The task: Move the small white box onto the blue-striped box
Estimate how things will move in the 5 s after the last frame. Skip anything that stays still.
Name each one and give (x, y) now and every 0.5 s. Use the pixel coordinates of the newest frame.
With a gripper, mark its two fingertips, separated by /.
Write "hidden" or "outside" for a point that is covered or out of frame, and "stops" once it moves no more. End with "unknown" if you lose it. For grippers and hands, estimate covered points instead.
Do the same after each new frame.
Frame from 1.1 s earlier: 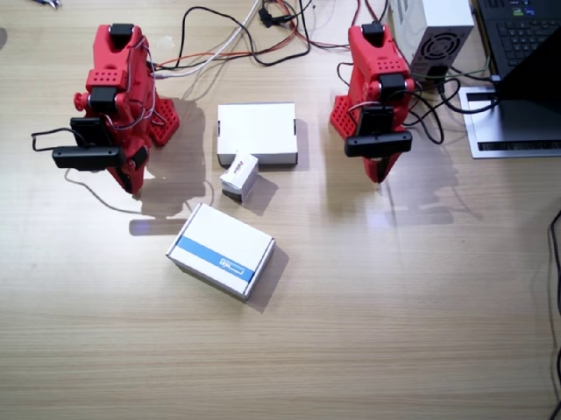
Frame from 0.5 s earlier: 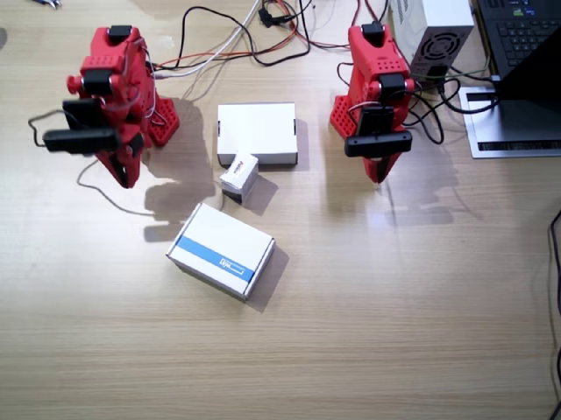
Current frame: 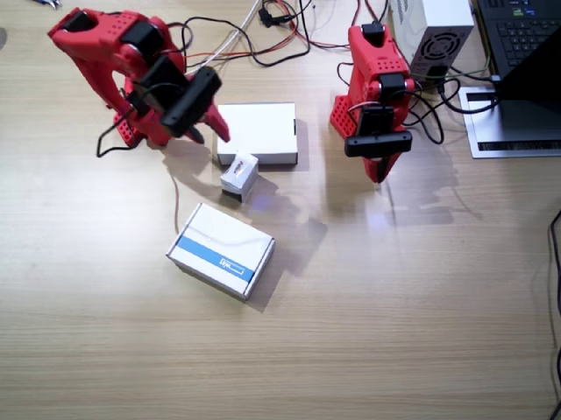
small white box: (239, 177) (239, 177) (239, 177) (234, 171) (237, 134) (244, 116) (247, 112) stops
robot's left gripper: (380, 184)/(379, 184) (380, 184)/(379, 184) (380, 184)/(379, 184) (380, 184)/(379, 184) (380, 184)/(379, 184) (380, 184)/(379, 184) (382, 184)/(382, 184) (379, 134)/(354, 129) (310, 126)/(280, 135) (275, 90)/(234, 97) (261, 107)/(222, 121)
robot's right gripper: (208, 144)/(230, 142) (227, 159)/(263, 163) (227, 177)/(260, 185) (228, 179)/(244, 182) (235, 135)/(251, 133) (235, 119)/(254, 115) (220, 140)/(249, 137) (138, 188)/(163, 198) (141, 196)/(165, 207) (143, 203)/(167, 214) (142, 201)/(167, 210)

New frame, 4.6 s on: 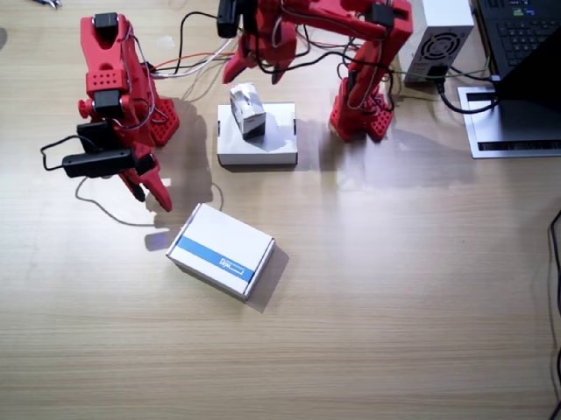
small white box: (248, 111) (248, 110) (249, 109) (258, 96) (245, 129) (236, 211) (222, 224) stops
robot's left gripper: (270, 85)/(230, 91) (258, 119)/(219, 135) (265, 126)/(239, 138) (268, 117)/(254, 122) (249, 156)/(235, 160) (243, 235)/(226, 240) (236, 251)/(201, 259) (233, 242)/(194, 245) (348, 170)/(348, 170) (381, 201)/(381, 201) (380, 185)/(380, 185)
robot's right gripper: (143, 203)/(167, 213) (142, 202)/(167, 210) (142, 202)/(167, 210) (142, 202)/(167, 210) (142, 202)/(167, 210) (142, 202)/(168, 210) (142, 202)/(169, 210) (142, 202)/(169, 210) (143, 199)/(143, 199) (145, 195)/(145, 195) (134, 194)/(134, 194)

